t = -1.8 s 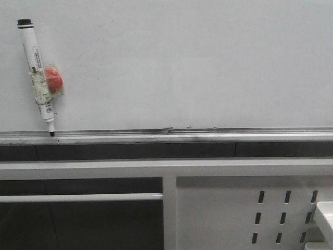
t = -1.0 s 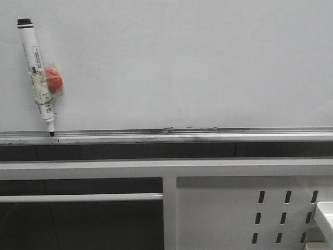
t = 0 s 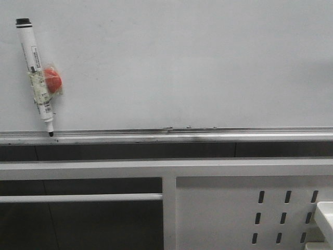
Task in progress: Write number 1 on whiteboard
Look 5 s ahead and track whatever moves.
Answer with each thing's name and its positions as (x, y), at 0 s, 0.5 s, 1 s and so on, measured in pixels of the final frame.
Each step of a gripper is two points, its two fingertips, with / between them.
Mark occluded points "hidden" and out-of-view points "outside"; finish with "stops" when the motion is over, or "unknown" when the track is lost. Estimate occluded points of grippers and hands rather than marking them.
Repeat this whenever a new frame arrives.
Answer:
white marker with taped red magnet: (41, 77) (41, 77) (41, 77) (41, 77) (42, 77) (66, 88) (110, 123) (122, 153) (135, 127) (146, 127) (147, 128)
left gripper: outside outside outside (42, 115)/(8, 142) (55, 114)/(37, 135) (80, 127)/(78, 140) (107, 158)/(116, 170) (103, 174)/(113, 193) (114, 143)/(124, 161) (127, 143)/(136, 163) (129, 144)/(140, 164)
right gripper: outside outside outside outside outside outside outside (158, 128)/(160, 104) (144, 105)/(146, 94) (144, 116)/(146, 102) (153, 108)/(153, 97)

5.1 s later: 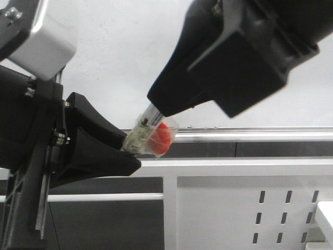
white marker with taped red magnet: (147, 128) (151, 128) (168, 74) (184, 21) (191, 17) (191, 45) (191, 71) (176, 100) (147, 88) (136, 83) (135, 82)
left gripper: (130, 144)/(140, 164) (143, 107)/(160, 159) outside outside outside outside outside (32, 29)/(0, 68) (73, 67)/(81, 109) (98, 89)/(119, 126) (113, 100)/(129, 125)
right gripper: (155, 106)/(155, 96) (155, 113)/(155, 102) outside outside outside outside (199, 51)/(197, 42) (188, 76)/(183, 63) (156, 60)/(147, 46) (136, 52)/(138, 37) (124, 51)/(145, 34)

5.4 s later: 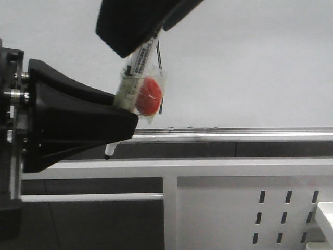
white marker with taped red magnet: (135, 81) (72, 55) (51, 70) (51, 61) (55, 60) (55, 61) stops
left gripper: (125, 108)/(136, 125) (78, 87)/(83, 94) (64, 99)/(50, 118) (69, 88)/(62, 103) (74, 86)/(71, 100) (58, 89)/(53, 106) (36, 92)/(29, 112) (15, 96)/(5, 119) (13, 98)/(0, 122) (67, 77)/(25, 103) outside

